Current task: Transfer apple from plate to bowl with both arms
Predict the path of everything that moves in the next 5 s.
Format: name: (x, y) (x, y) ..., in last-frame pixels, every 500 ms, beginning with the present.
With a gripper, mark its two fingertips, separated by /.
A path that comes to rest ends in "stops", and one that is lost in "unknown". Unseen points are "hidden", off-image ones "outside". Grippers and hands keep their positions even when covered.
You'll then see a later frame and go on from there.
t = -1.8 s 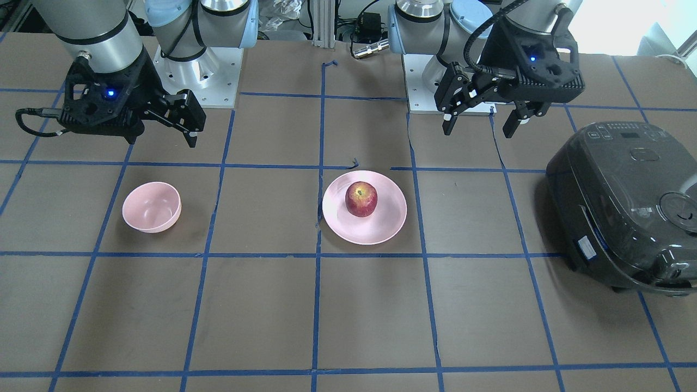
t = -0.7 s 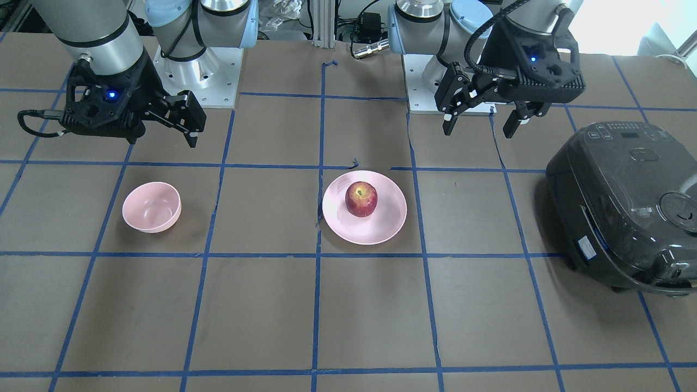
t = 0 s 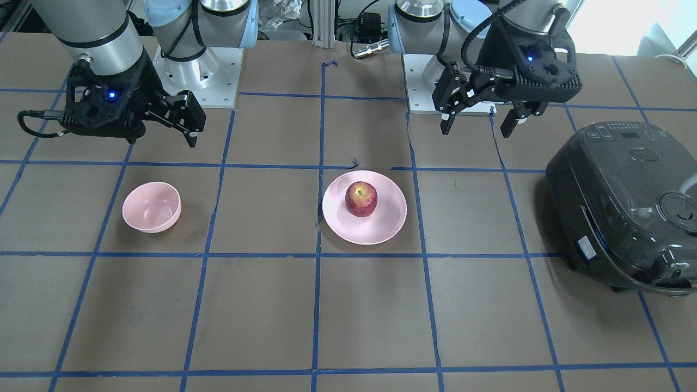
small pink bowl: (151, 207) (151, 207) (151, 207) (151, 207) (151, 207) (151, 207) (151, 207) (156, 207) (160, 208) (164, 208) (234, 201)
robot's left gripper: (503, 132)/(447, 131) (503, 132)/(447, 131) (500, 131)/(445, 129) (501, 130)/(446, 130) (464, 162)/(414, 166) (405, 192)/(363, 200) (388, 203)/(349, 211) (383, 203)/(347, 211) (379, 204)/(344, 211) (377, 206)/(347, 211) (376, 215)/(343, 219)
robot's right gripper: (192, 143)/(138, 140) (192, 143)/(137, 140) (185, 144)/(130, 140) (181, 146)/(126, 142) (127, 162)/(73, 162) (121, 204)/(75, 207) (148, 207)/(109, 209) (152, 208)/(117, 210) (136, 212)/(131, 212) (150, 210)/(148, 210) (214, 202)/(213, 202)

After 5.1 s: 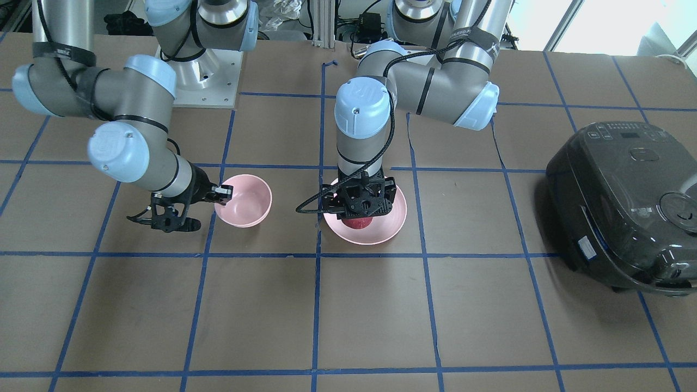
red apple: (356, 212) (343, 214) (340, 213) (338, 211) (323, 204) (289, 194) (263, 192) (260, 196) (259, 200) stops
small pink bowl: (243, 200) (268, 192) (267, 195) (263, 199) stops
robot's left gripper: (376, 215)/(342, 220) (361, 217)/(326, 223) (359, 215)/(324, 221) (357, 213)/(323, 221) (345, 206)/(311, 216) (310, 194)/(277, 205) (278, 191)/(246, 202) (277, 196)/(246, 207) (279, 196)/(249, 208) (281, 193)/(244, 208) (292, 182)/(250, 192)
robot's right gripper: (223, 200)/(221, 200) (251, 191)/(249, 191) (243, 198)/(241, 197) (247, 199)/(234, 197) (234, 205)/(197, 199) (159, 211)/(116, 205) (128, 211)/(83, 205) (122, 207)/(77, 200) (121, 207)/(75, 200) (118, 207)/(71, 200) (109, 194)/(59, 187)

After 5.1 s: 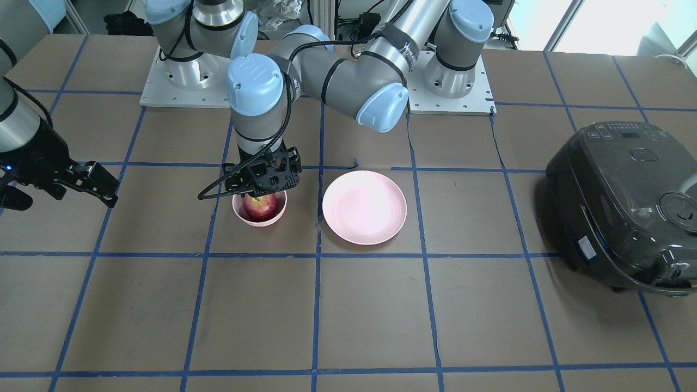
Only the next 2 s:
robot's left gripper: (296, 178)/(253, 188) (350, 120)/(300, 120) (452, 117)/(399, 114) (497, 132)/(442, 130) (500, 136)/(445, 134)
robot's right gripper: (108, 189)/(58, 182) (141, 152)/(86, 147) (182, 144)/(129, 139) (187, 143)/(134, 137) (186, 141)/(134, 135)

